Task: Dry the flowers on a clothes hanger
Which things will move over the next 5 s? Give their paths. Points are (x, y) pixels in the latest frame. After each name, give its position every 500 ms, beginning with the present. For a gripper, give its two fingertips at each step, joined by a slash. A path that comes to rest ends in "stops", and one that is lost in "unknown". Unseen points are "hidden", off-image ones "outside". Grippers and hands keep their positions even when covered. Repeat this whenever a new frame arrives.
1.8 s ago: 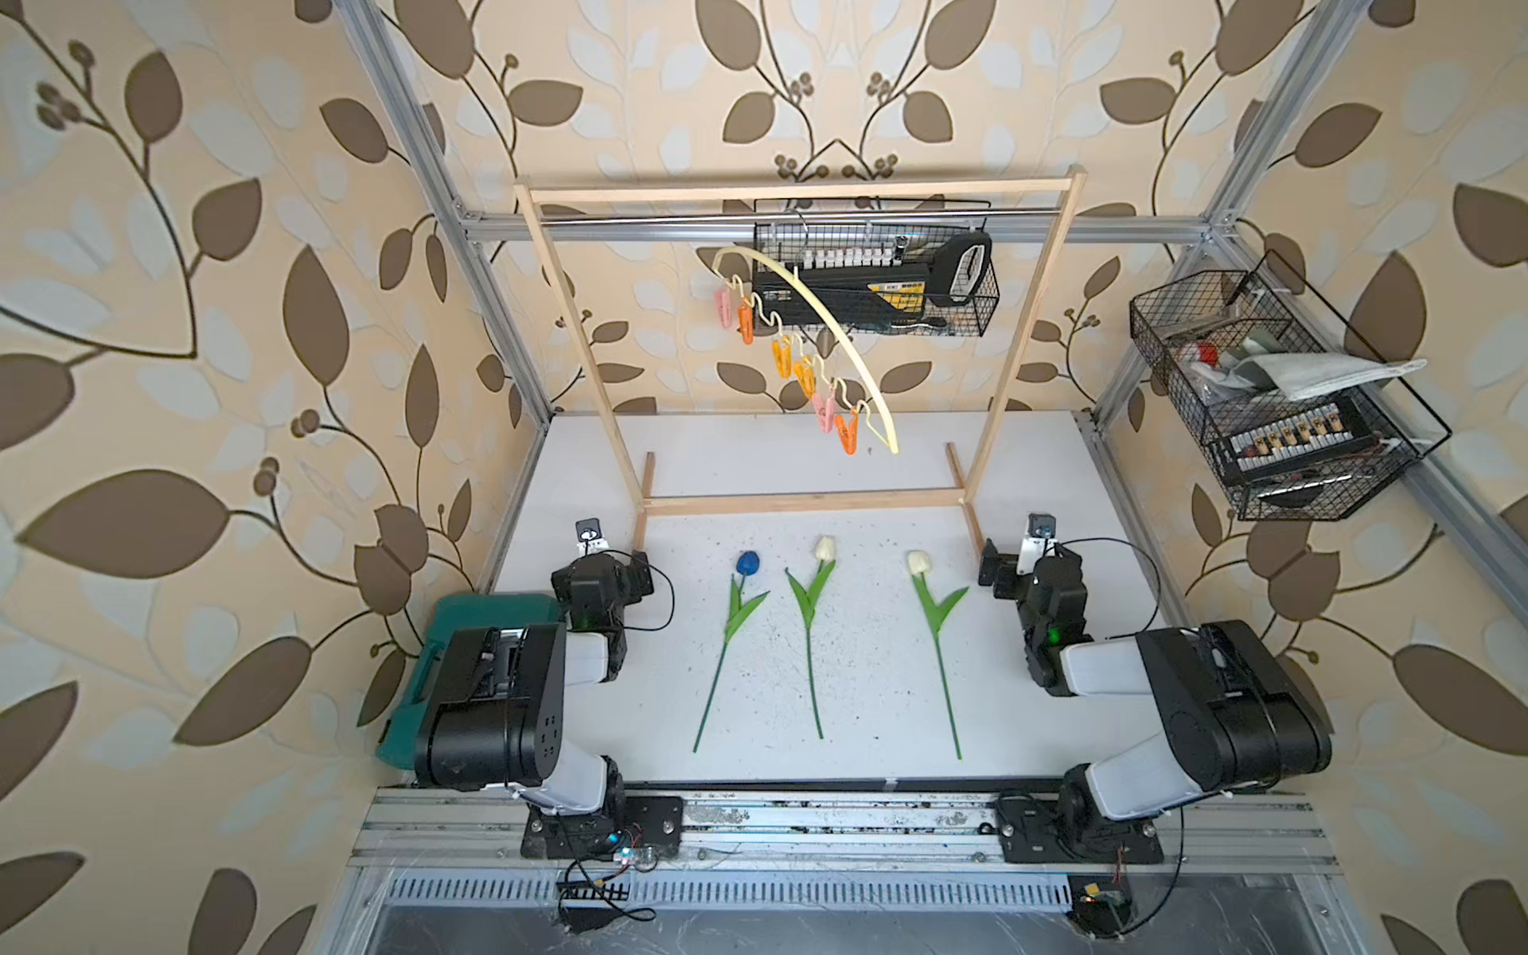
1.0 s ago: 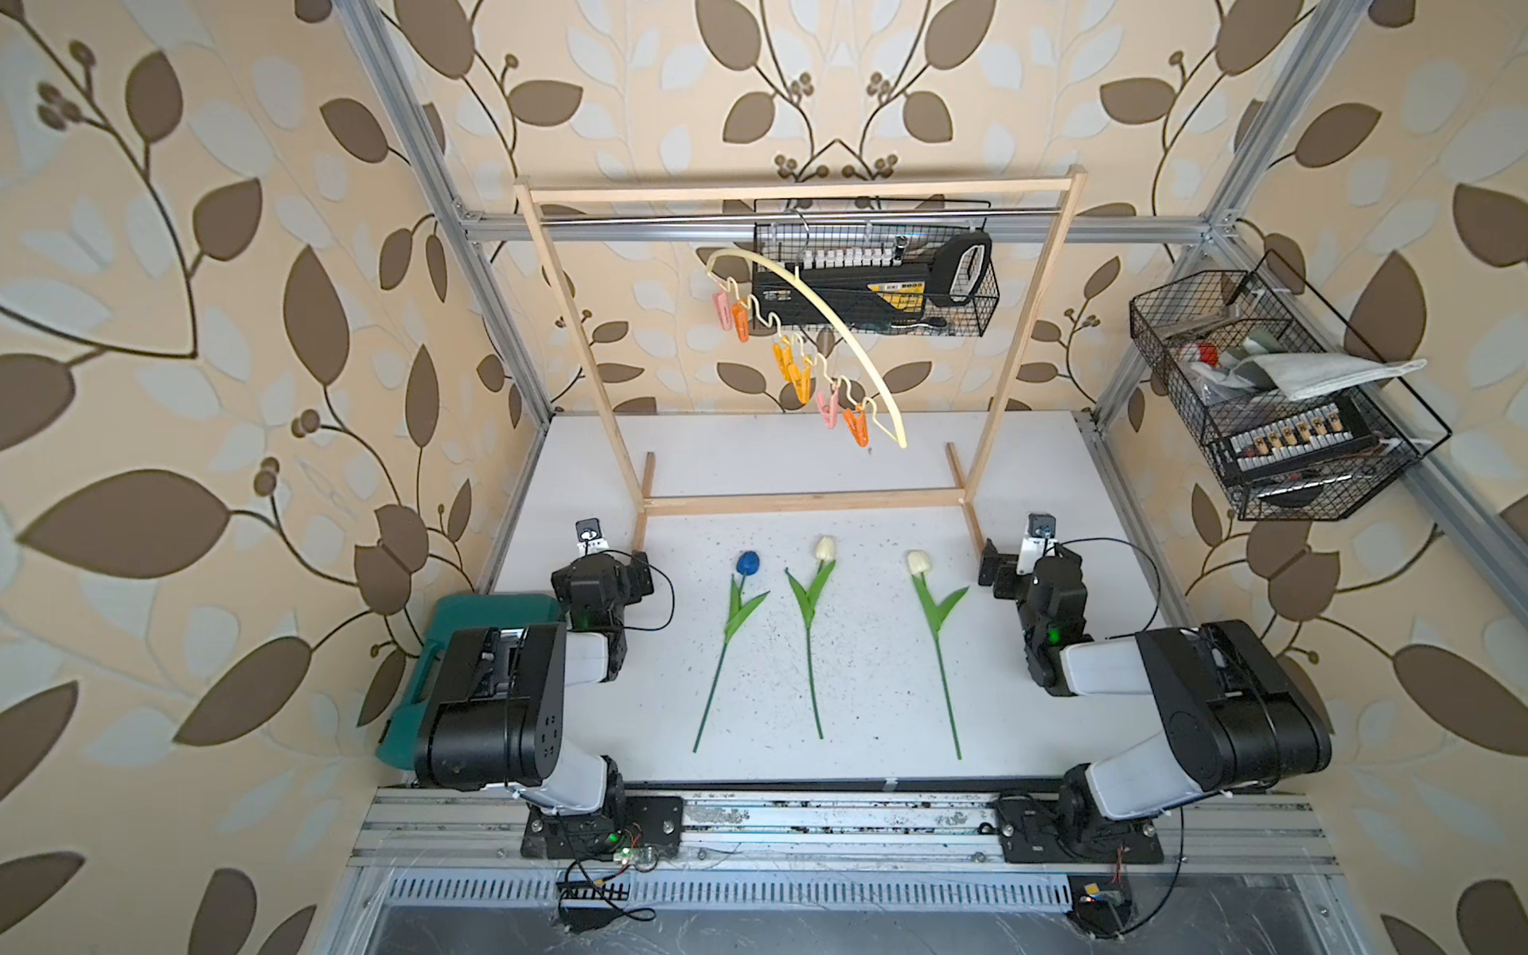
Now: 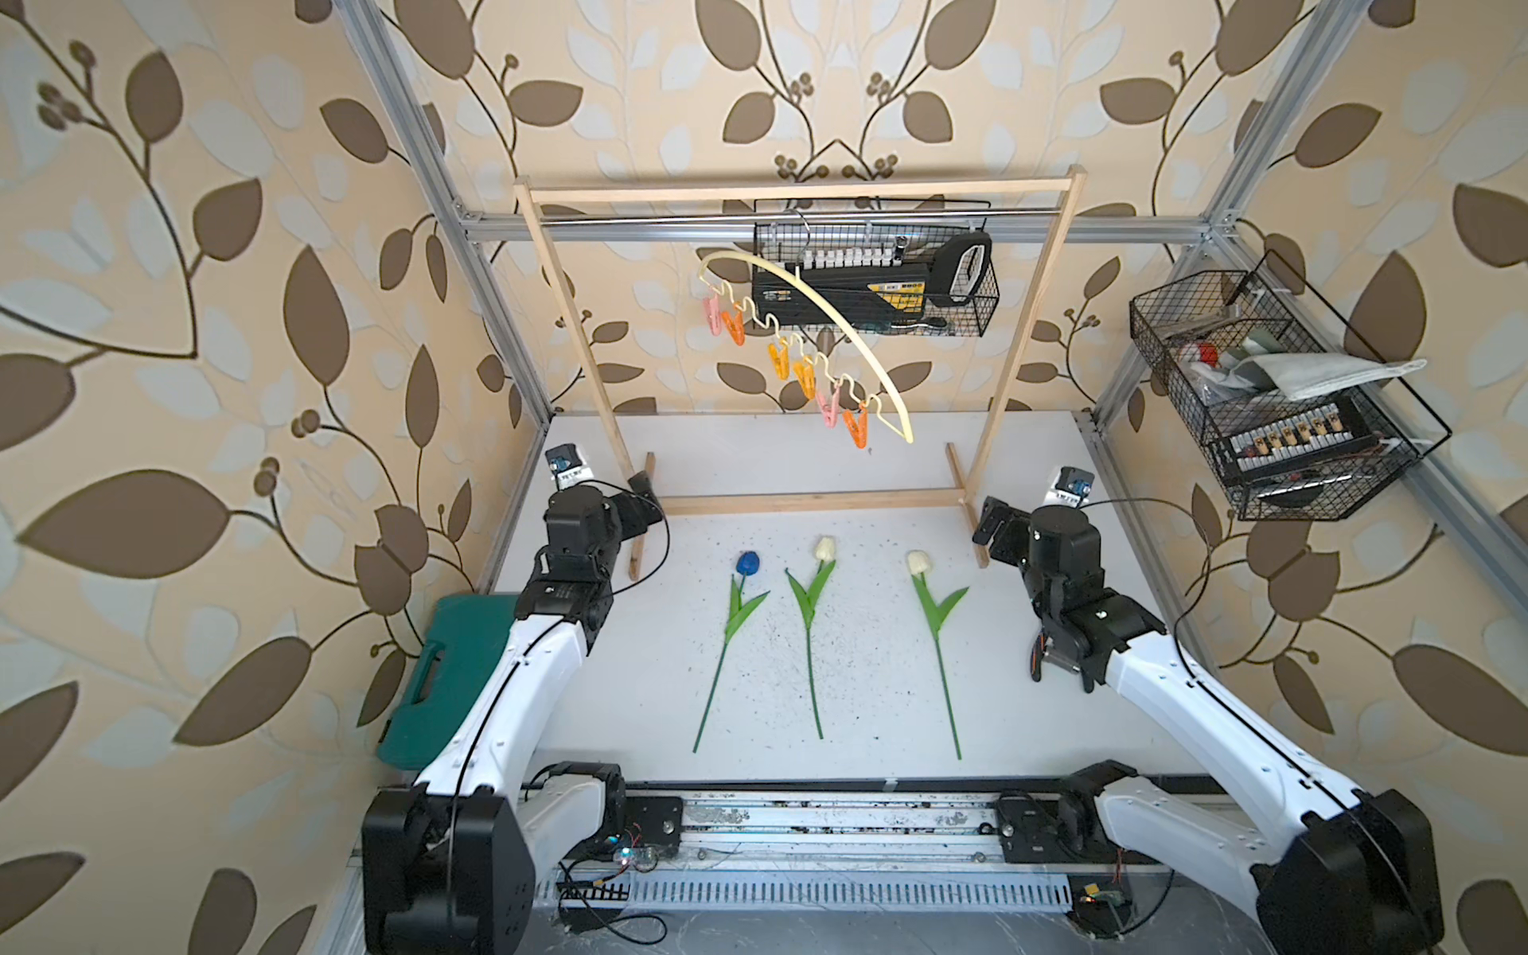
white tulip with green stem: (938, 635) (938, 635) (938, 635) (938, 635) (938, 635) (938, 635) (937, 633) (936, 606) (944, 583) (945, 572) (940, 564)
robot's left gripper: (588, 500)/(646, 479) (640, 569)/(702, 552) (633, 596)/(690, 569) (659, 594)/(715, 574) (669, 596)/(725, 578) (670, 590)/(722, 574) (677, 587)/(727, 574) (724, 595)/(762, 593) (802, 615)/(835, 635) (851, 621)/(879, 639) (857, 622)/(891, 641)
robot's right gripper: (988, 501)/(1052, 523) (996, 552)/(1047, 588) (950, 619)/(982, 623) (935, 657)/(957, 657) (935, 659)/(947, 660) (935, 656)/(946, 656) (936, 653)/(944, 653) (935, 634)/(938, 635) (938, 592)/(939, 594) (934, 592)/(935, 595) (926, 581)/(928, 584)

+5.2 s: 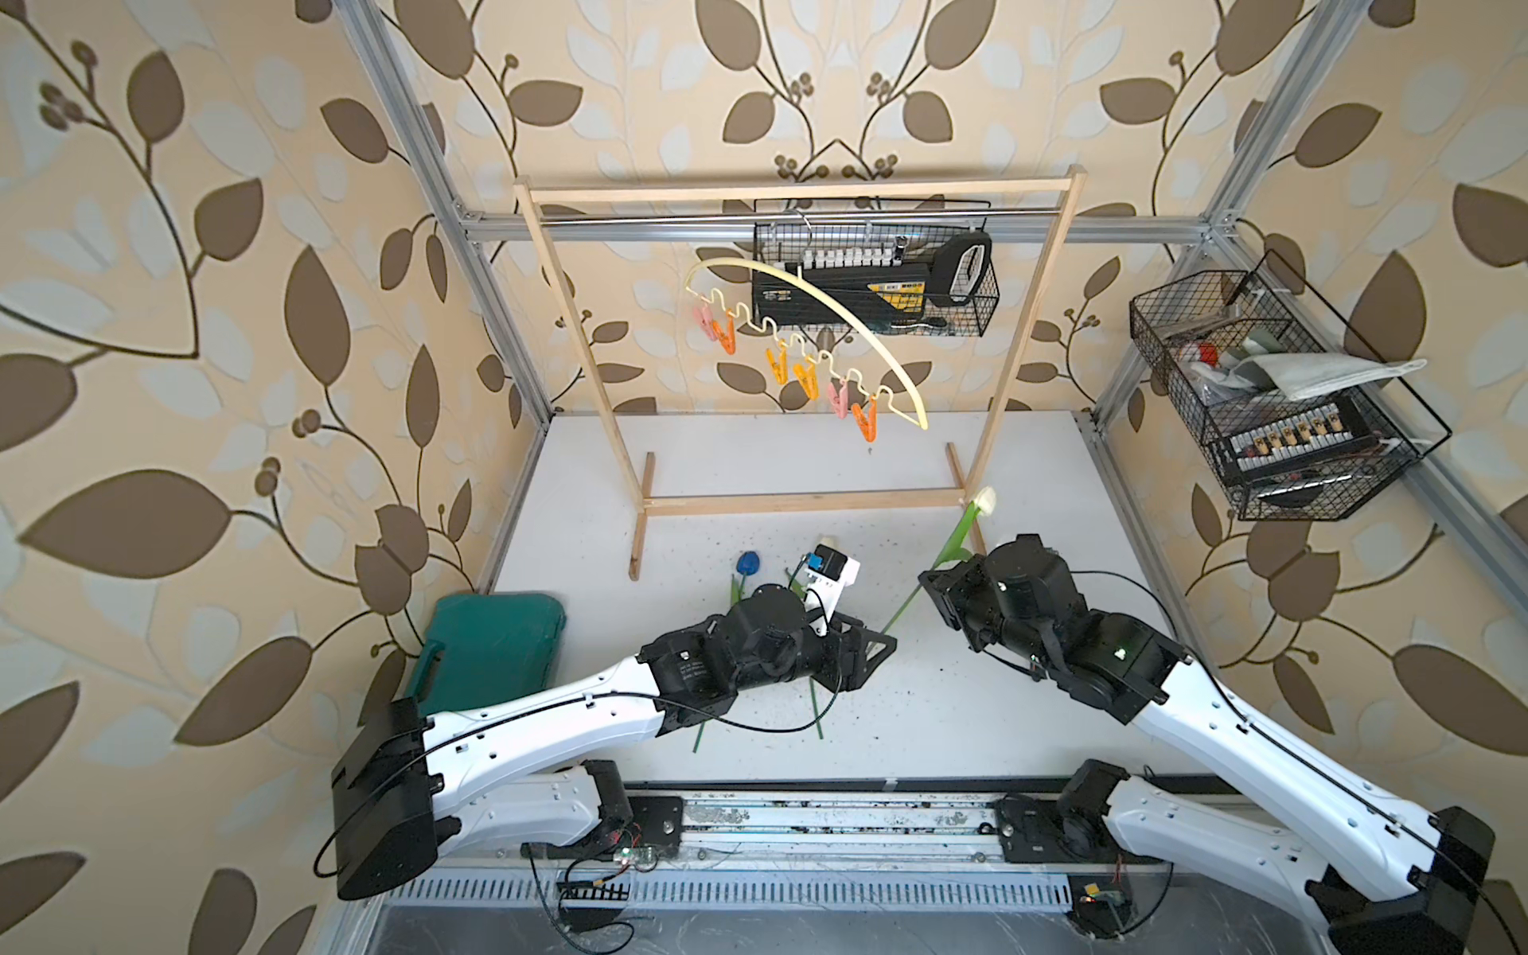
white tulip with green stem: (938, 561) (922, 558) (886, 556) (851, 562) (822, 603) (831, 636) (840, 642) (840, 644) (840, 651) (839, 664) (854, 657)
robot's left gripper: (863, 626)/(894, 643) (880, 627)/(888, 632) (867, 626)/(869, 627) (812, 620)/(815, 620) (785, 647)/(788, 647) (786, 664)/(789, 663) (786, 666)/(789, 665) (785, 664)/(788, 663) (786, 663)/(788, 662) (787, 654)/(790, 653) (729, 568)/(782, 548)
robot's right gripper: (923, 577)/(925, 580) (923, 573)/(924, 576) (912, 557)/(935, 589) (910, 630)/(954, 622) (912, 628)/(961, 581) (842, 665)/(855, 629) (819, 662)/(829, 630) (806, 658)/(815, 624) (801, 657)/(809, 630) (803, 653)/(805, 645) (817, 627)/(819, 623)

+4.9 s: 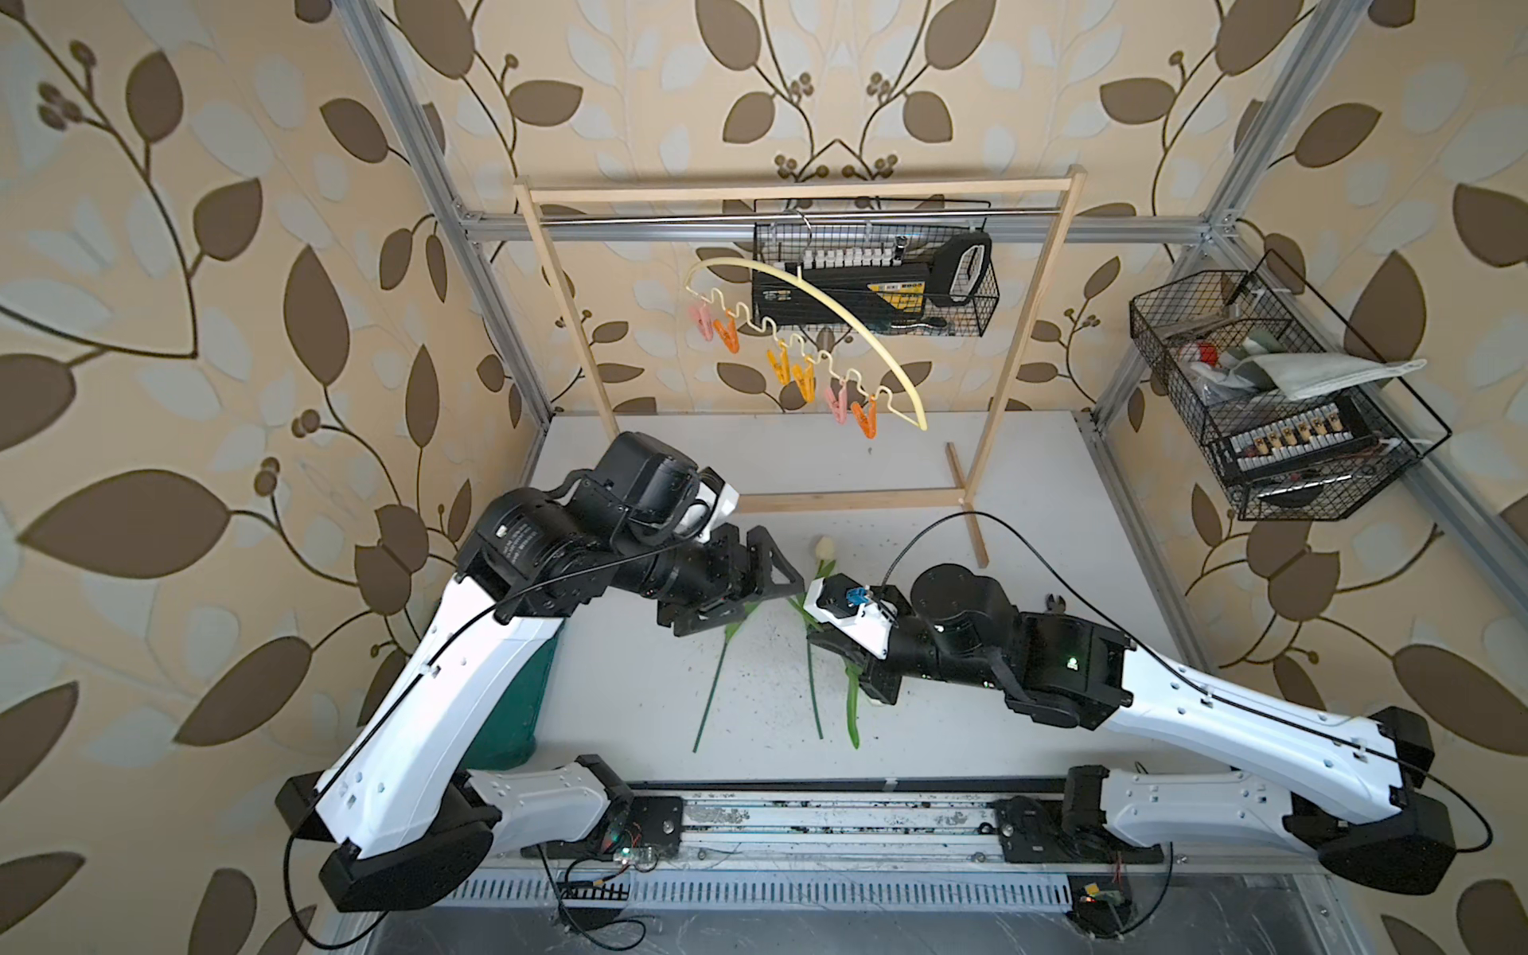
white tulip with green stem: (840, 671) (893, 620) (916, 588) stops
robot's left gripper: (745, 612)/(801, 586) (772, 519)/(823, 511) (849, 442)/(895, 447) (851, 424)/(895, 432) (851, 420)/(890, 429) (853, 401)/(891, 410) stops
robot's right gripper: (810, 638)/(811, 633) (899, 556)/(902, 555) (913, 539)/(915, 539) stops

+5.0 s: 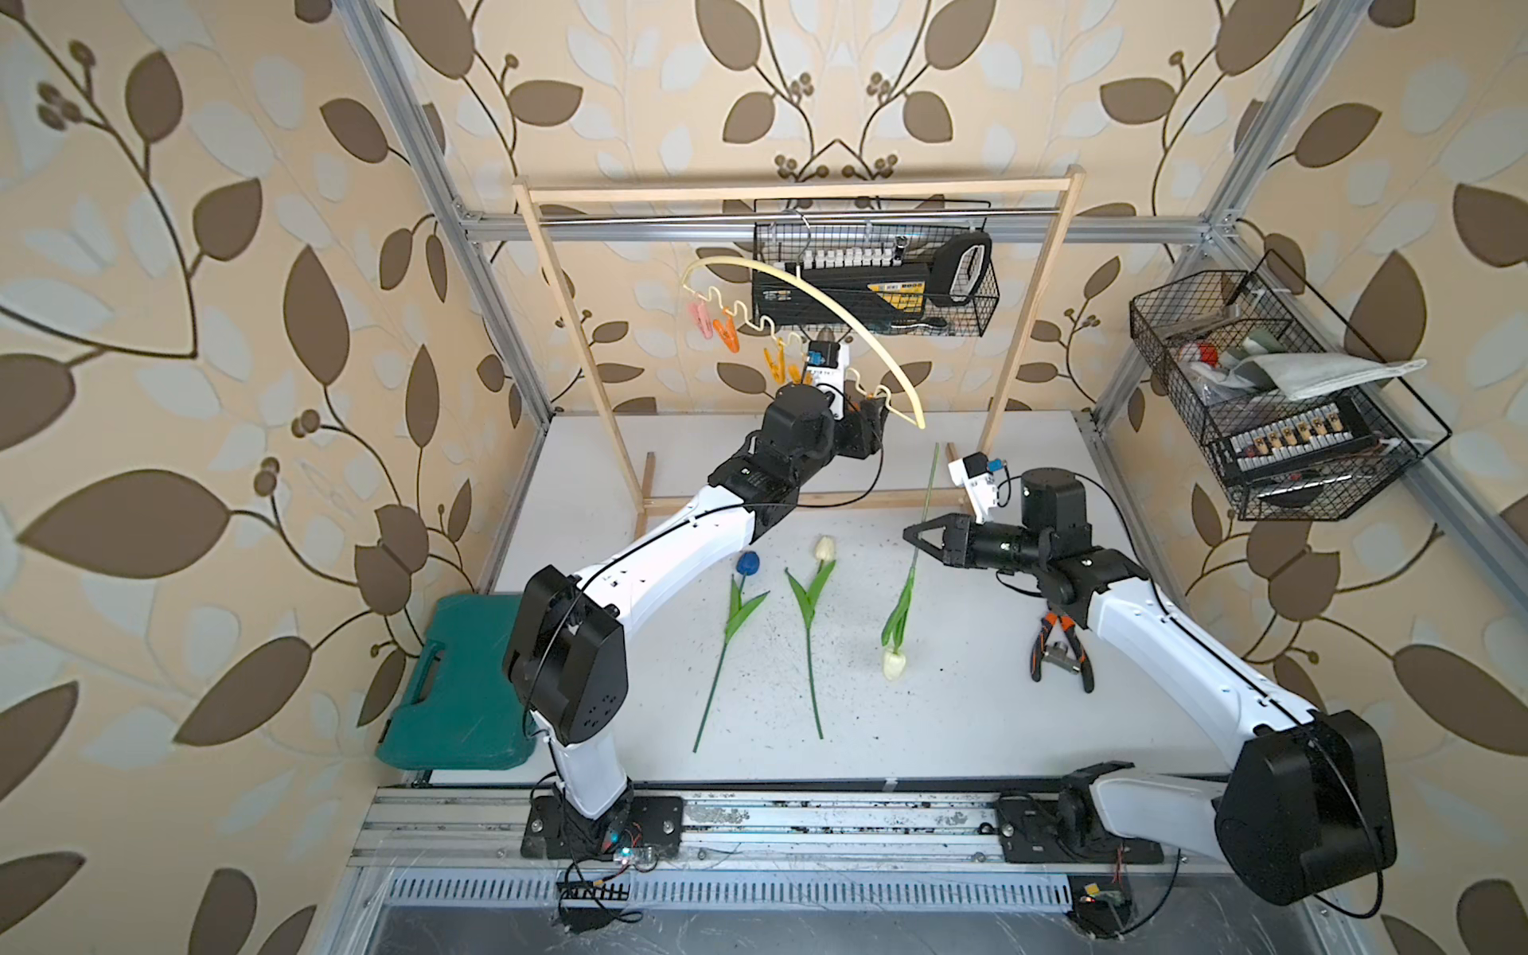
white tulip with green stem: (910, 578) (910, 578) (910, 578) (908, 578) (896, 576) (878, 569) (866, 565) stops
robot's right gripper: (905, 534)/(907, 534) (905, 534)/(907, 534) (905, 534)/(907, 534) (904, 534)/(906, 535) (895, 542)/(896, 542) (871, 533)/(873, 533) (855, 516)/(857, 516) stops

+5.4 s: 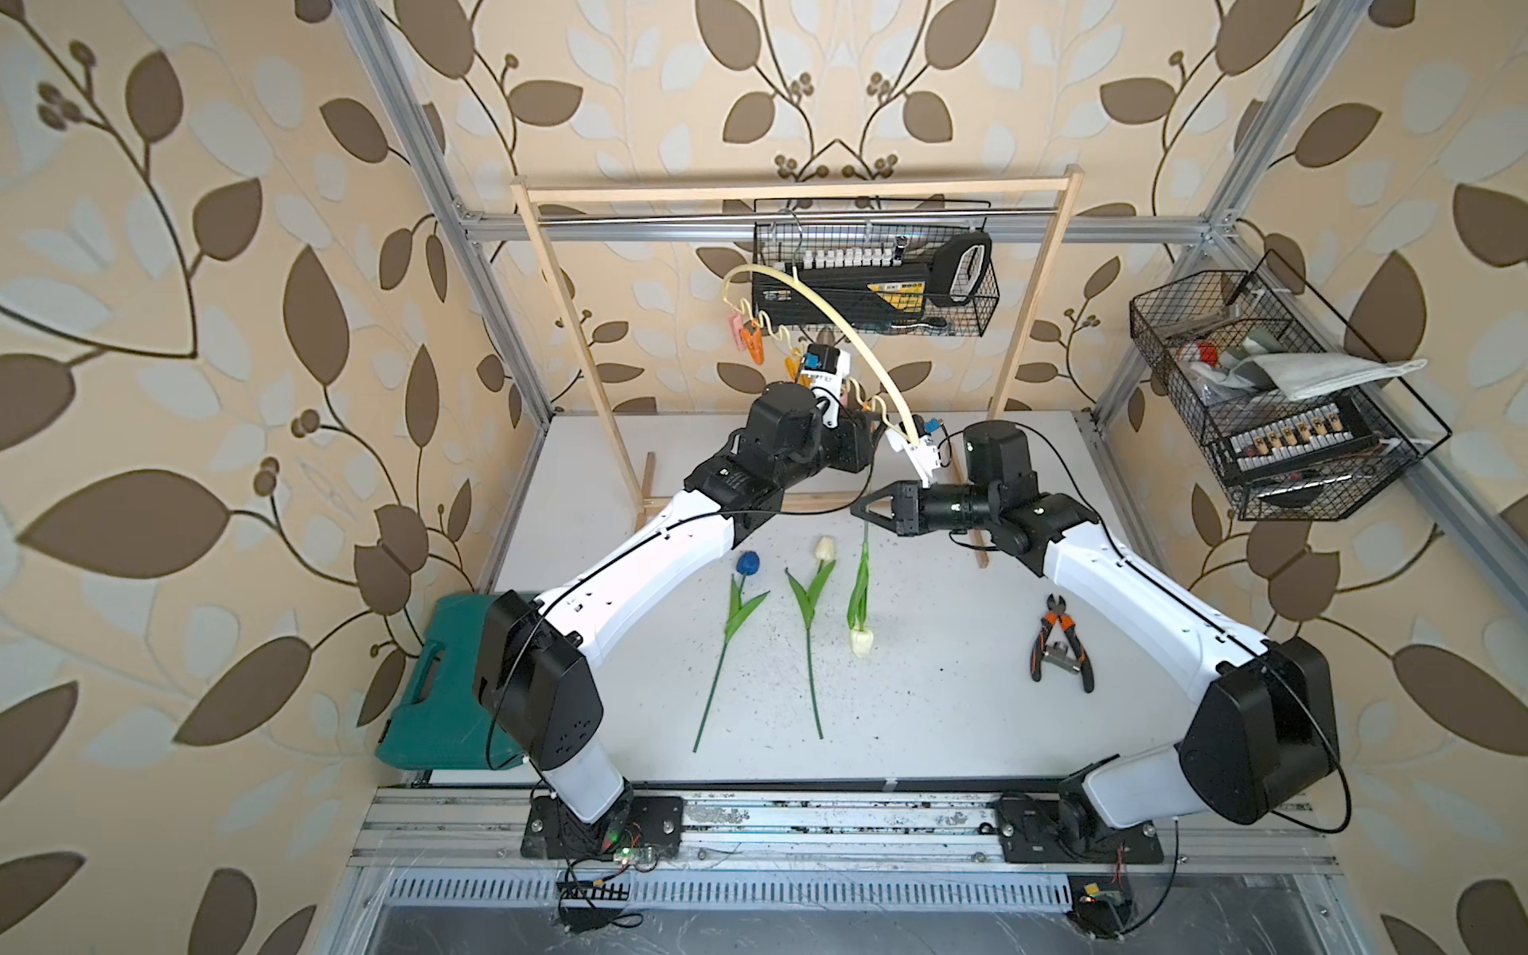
white tulip with green stem: (864, 559) (862, 550) (860, 536) (857, 523) (836, 509) (836, 506) (834, 509) (826, 520) (800, 516) (838, 504) (828, 509)
white tulip with green stem: (809, 621) (809, 621) (809, 621) (809, 621) (809, 621) (809, 621) (809, 621) (802, 623) (809, 628) (874, 640) (895, 621)
robot's left gripper: (857, 415)/(885, 419) (845, 414)/(887, 419) (831, 415)/(887, 422) (808, 421)/(866, 427) (683, 496)/(744, 482) (668, 578)/(723, 549) (666, 599)/(720, 568) (665, 600)/(720, 569) (667, 597)/(719, 566) (679, 593)/(728, 564) (718, 587)/(762, 569)
robot's right gripper: (852, 508)/(854, 508) (848, 509)/(858, 508) (858, 502)/(882, 501) (884, 516)/(911, 515) (880, 642)/(909, 628) (838, 677)/(864, 665) (794, 665)/(815, 655) (805, 672)/(811, 670) (833, 668)/(836, 667) (898, 675)/(902, 673) (921, 658)/(924, 657)

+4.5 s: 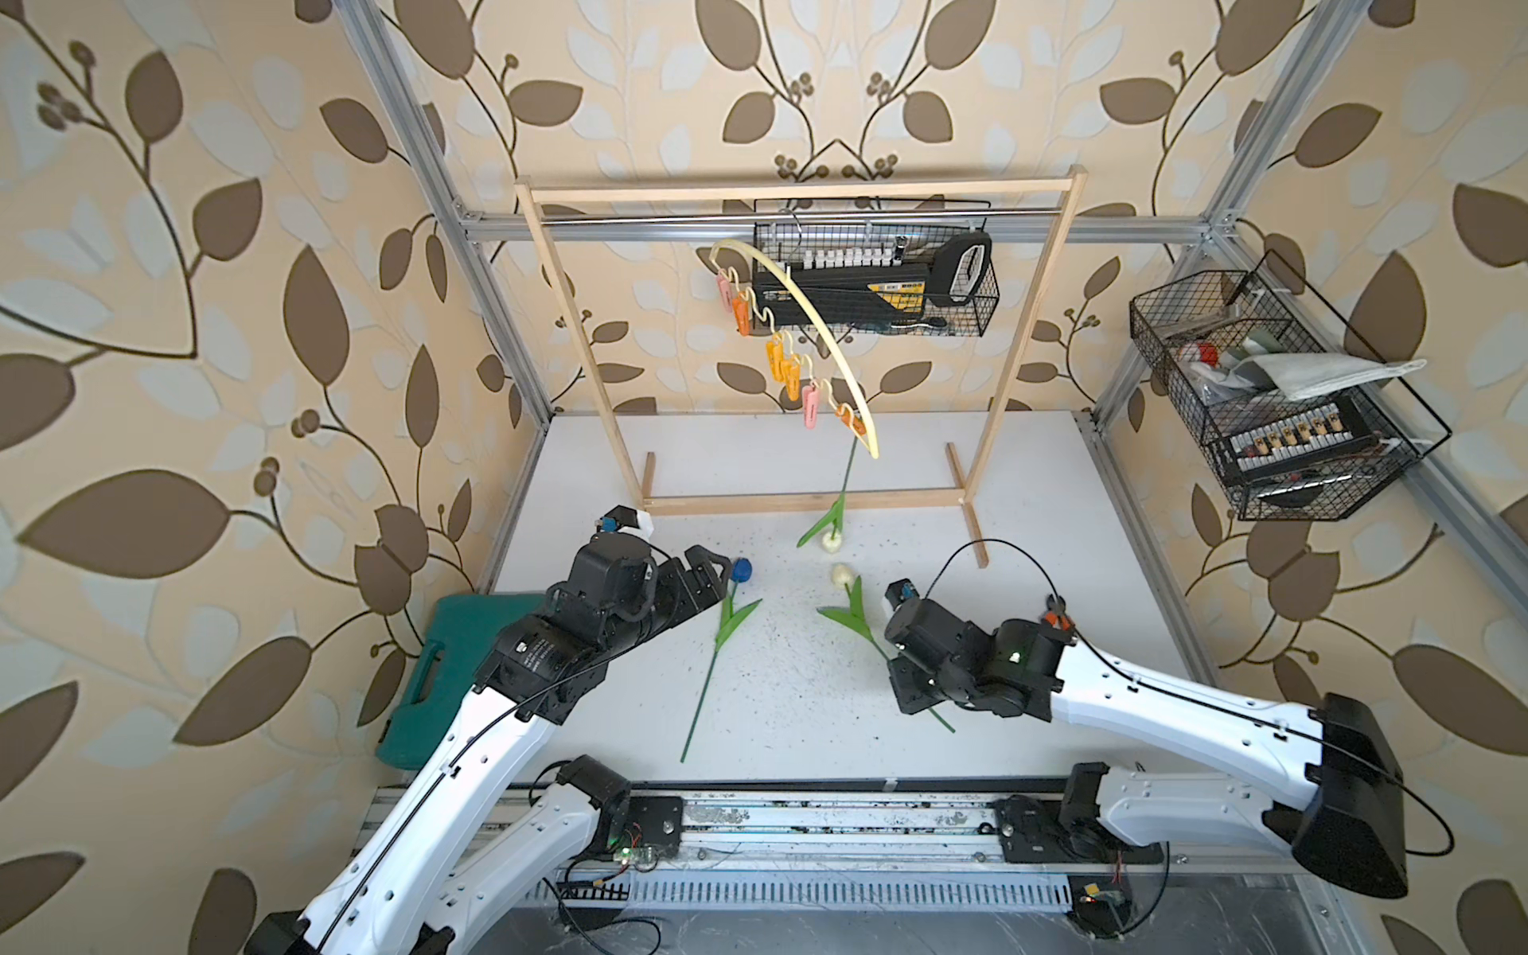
white tulip with green stem: (874, 640) (895, 621) (876, 628) (859, 616) (842, 588) (839, 618) (840, 663) (840, 692) (840, 697) (831, 652) (813, 590)
robot's left gripper: (679, 593)/(728, 564) (718, 587)/(762, 569) (769, 600)/(815, 605) (779, 589)/(826, 601) (820, 609)/(855, 618) (785, 583)/(818, 585) (727, 576)/(762, 565) (731, 588)/(767, 577) (727, 590)/(763, 580) (764, 596)/(796, 589) (812, 631)/(836, 637)
robot's right gripper: (898, 675)/(902, 673) (921, 658)/(924, 657) (908, 659)/(910, 659) (891, 643)/(893, 643) (868, 602)/(869, 603) (859, 589)/(860, 590) (880, 728)/(900, 713) (864, 743)/(883, 723) (859, 730)/(862, 727) (856, 692)/(859, 690) (814, 638)/(816, 637)

